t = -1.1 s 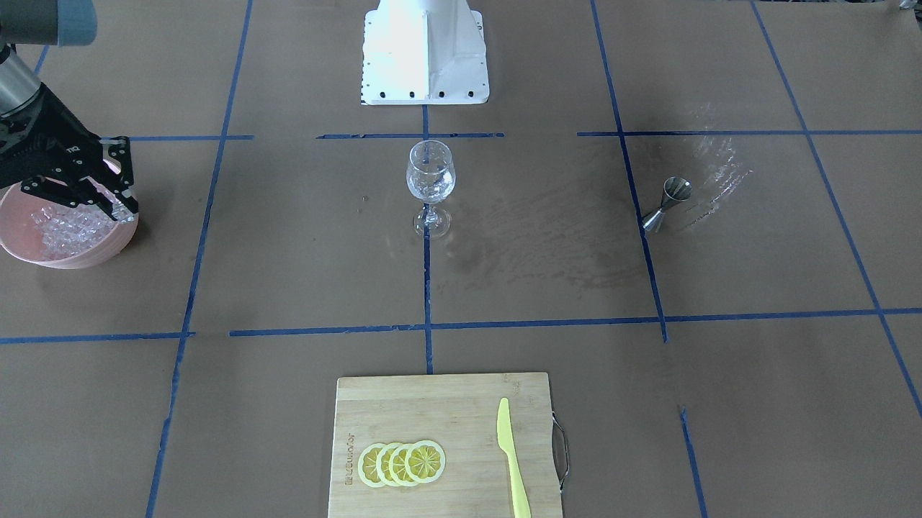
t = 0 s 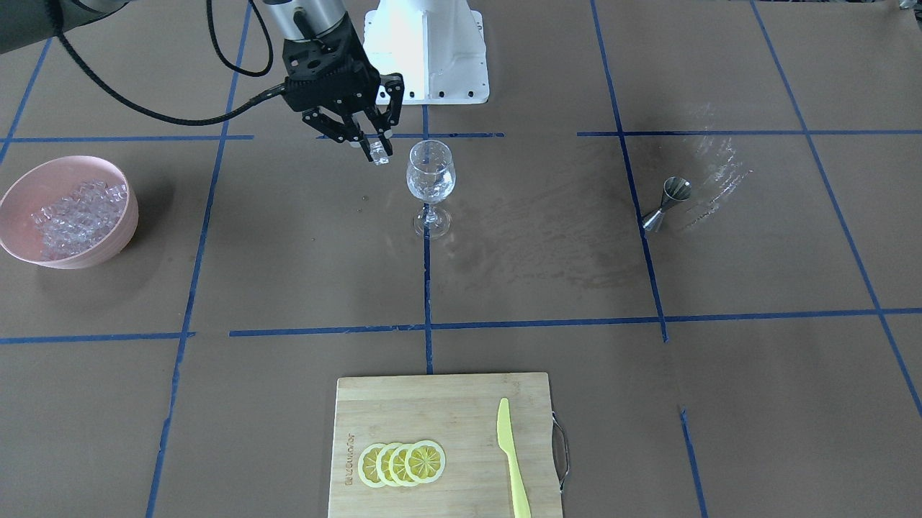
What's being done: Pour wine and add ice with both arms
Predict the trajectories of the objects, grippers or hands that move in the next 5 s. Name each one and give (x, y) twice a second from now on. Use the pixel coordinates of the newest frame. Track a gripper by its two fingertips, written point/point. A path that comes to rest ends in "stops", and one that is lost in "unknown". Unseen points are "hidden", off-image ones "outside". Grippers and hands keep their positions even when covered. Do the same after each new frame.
clear ice cube: (379, 154) (409, 140) (425, 149) (430, 176) stops
robot's right gripper: (393, 152)/(378, 156) (431, 131)/(417, 135) (432, 137)/(418, 141) (438, 136)/(415, 142) (449, 129)/(394, 143) (374, 168)/(312, 182) (192, 216)/(119, 238) outside outside outside outside

